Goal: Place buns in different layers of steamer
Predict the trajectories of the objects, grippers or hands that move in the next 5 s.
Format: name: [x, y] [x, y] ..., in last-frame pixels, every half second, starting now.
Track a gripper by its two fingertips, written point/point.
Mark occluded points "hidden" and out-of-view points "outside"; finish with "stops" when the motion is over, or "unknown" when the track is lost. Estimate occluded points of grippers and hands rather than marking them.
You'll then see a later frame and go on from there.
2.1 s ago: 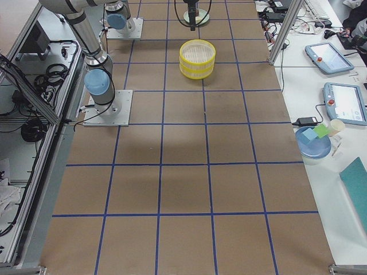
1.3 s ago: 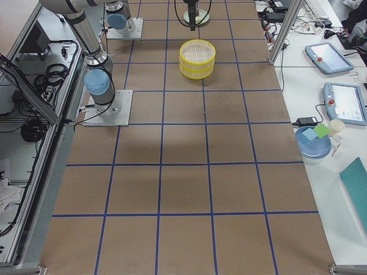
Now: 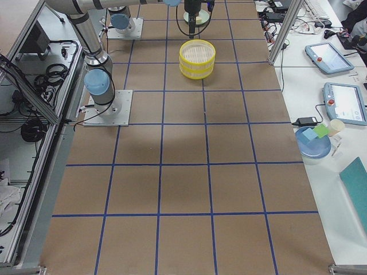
yellow steamer upper layer: [197, 55] [197, 55] [199, 55] [200, 55] [202, 55] [203, 52] [203, 58] [201, 70] [201, 74] stops
white bun: [200, 17] hidden hidden hidden hidden hidden hidden hidden [204, 11] [208, 12] hidden
robot's left gripper: outside outside outside/[199, 6] [200, 9]/[202, 15] [201, 16]/[203, 21] [200, 18]/[202, 23] [198, 20]/[200, 23] [199, 20]/[199, 21] [204, 10]/[204, 11] [209, 13]/[209, 13] [210, 25]/[210, 25]
robot's right gripper: [194, 30]/[193, 41] [202, 56]/[201, 66] [201, 62]/[200, 72] [200, 65]/[200, 70] [200, 65]/[200, 66] [201, 59]/[201, 60] [205, 67]/[205, 68] [205, 81]/[205, 82] [205, 84]/[205, 86] stops

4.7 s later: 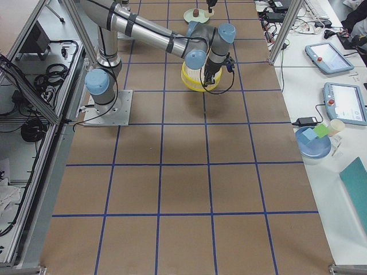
yellow steamer upper layer: [201, 75] [201, 75] [201, 75] [201, 74] [201, 72] [202, 69] [205, 61] [209, 54] [208, 53] [206, 54] [204, 54]
robot's left gripper: [210, 18]/[210, 18] [210, 31]/[210, 32] [207, 45]/[207, 45] [204, 47]/[207, 48] [206, 42]/[210, 43] [214, 26]/[218, 28] [212, 7]/[214, 11] [204, 0]/[202, 5] [200, 3]/[196, 7] [201, 9]/[195, 13] [201, 12]/[195, 15]
robot's right gripper: [205, 85]/[205, 87] [205, 85]/[205, 86] [205, 85]/[205, 86] [205, 85]/[205, 86] [205, 84]/[205, 86] [204, 78]/[204, 79] [204, 66]/[204, 67] [205, 63]/[205, 64] [204, 63]/[204, 64] [203, 64]/[202, 65] [201, 64]/[200, 65]

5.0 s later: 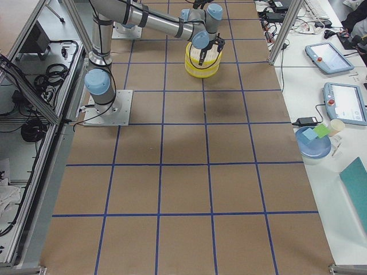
brown bun: hidden hidden hidden hidden hidden hidden [207, 18] [207, 29] [205, 37] [204, 45] [204, 44]
robot's left gripper: [201, 12]/[195, 15] [200, 14]/[194, 17] [199, 15]/[192, 18] [198, 16]/[193, 18] [198, 17]/[196, 18] [203, 18]/[202, 18] [209, 22]/[208, 22] [209, 31]/[208, 32] [205, 40]/[204, 40] [205, 41]/[203, 42] [207, 33]/[205, 36]
robot's right gripper: [201, 64]/[200, 65] [200, 64]/[200, 66] [202, 56]/[199, 65] [203, 30]/[200, 41] [198, 18]/[195, 30] [194, 20]/[193, 31] stops

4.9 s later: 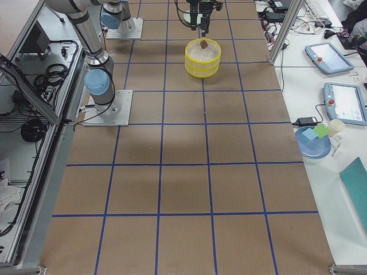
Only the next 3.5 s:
robot's left gripper: [206, 36]/[204, 38] [209, 19]/[208, 24] outside/[206, 1] outside outside stops
robot's right gripper: [194, 19]/[194, 31] [194, 20]/[193, 31] [194, 30]/[193, 41] [199, 39]/[198, 50] [198, 29]/[197, 40] [196, 31]/[195, 42] stops

